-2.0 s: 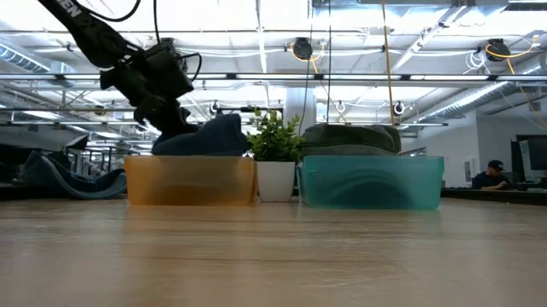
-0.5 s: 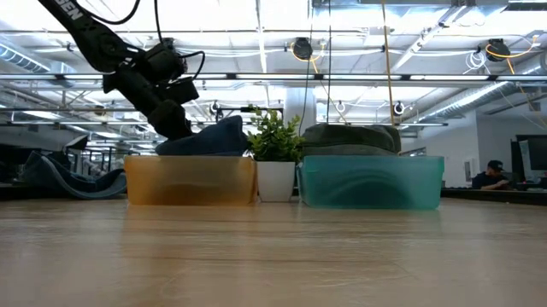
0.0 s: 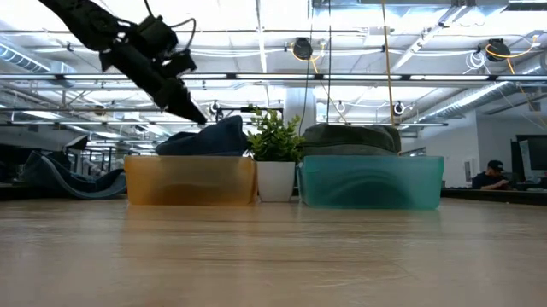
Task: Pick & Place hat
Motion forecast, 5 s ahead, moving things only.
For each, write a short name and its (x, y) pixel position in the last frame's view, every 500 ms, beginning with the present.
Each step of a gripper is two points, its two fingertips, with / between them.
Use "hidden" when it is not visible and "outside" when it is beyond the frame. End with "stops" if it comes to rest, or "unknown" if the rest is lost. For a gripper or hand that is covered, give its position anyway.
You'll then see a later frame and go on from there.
robot's left gripper: (206, 120)/(206, 121) (160, 110)/(165, 115) (129, 126)/(136, 123) (123, 130)/(139, 117) (85, 152)/(104, 145) (74, 167)/(81, 167) (58, 177)/(62, 183) (49, 178)/(52, 190) (55, 174)/(66, 185) (47, 152)/(81, 169) (42, 141)/(86, 155)

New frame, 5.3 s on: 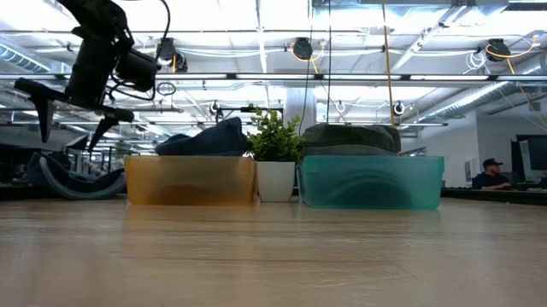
dark blue cap: (74, 179) (74, 179) (74, 179) (83, 178) (100, 170) (135, 132) (155, 78) (183, 45) hidden hidden hidden
robot's left gripper: (38, 139)/(83, 151) (40, 145)/(85, 153) (23, 153)/(70, 162) (45, 179)/(90, 179) (74, 179)/(78, 178) (115, 126)/(117, 126) (135, 77)/(137, 76) (166, 48)/(167, 46) outside outside outside

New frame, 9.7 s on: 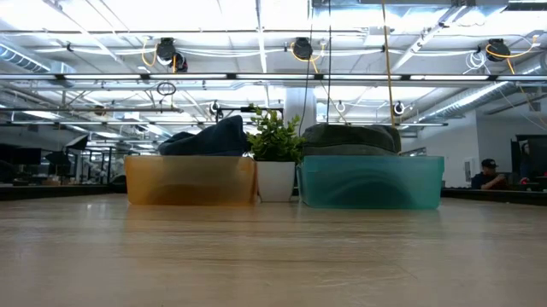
dark blue cap: hidden hidden hidden hidden hidden (214, 8) (209, 35) (203, 62) (199, 88) (201, 108) (203, 128)
robot's left gripper: outside outside outside outside outside outside (191, 3)/(190, 1) (191, 29)/(189, 29) (194, 50)/(193, 49) (202, 82)/(200, 81) (213, 127)/(213, 127)

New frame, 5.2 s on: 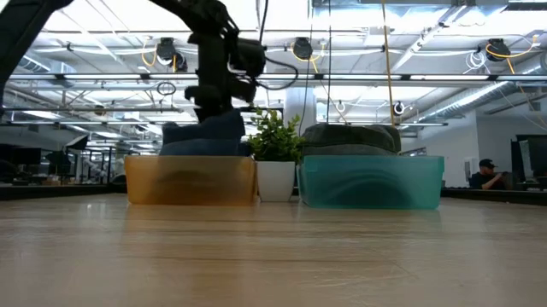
dark blue cap: (203, 136) (210, 150) stops
robot's left gripper: (212, 144)/(212, 144) (218, 164)/(218, 164) (216, 166)/(216, 165) (219, 136)/(222, 132) (233, 51)/(241, 31) outside outside outside outside (117, 18)/outside (117, 41)/(105, 7)
robot's right gripper: outside outside outside outside outside outside outside outside outside outside/(415, 14) (422, 22)/(416, 35)

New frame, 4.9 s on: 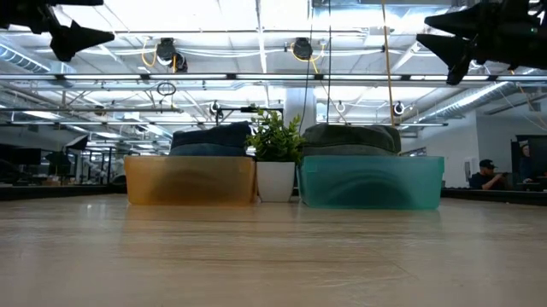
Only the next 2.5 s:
robot's left gripper: (117, 39)/(106, 5) (113, 57)/(103, 23) (135, 77)/(132, 49) (148, 96)/(141, 68) (148, 102)/(138, 72) (148, 98)/(139, 67)
robot's right gripper: (422, 17)/(416, 31) (416, 53)/(411, 66) (411, 88)/(410, 99) (412, 97)/(411, 108) (411, 115)/(411, 124) (406, 99)/(406, 109)

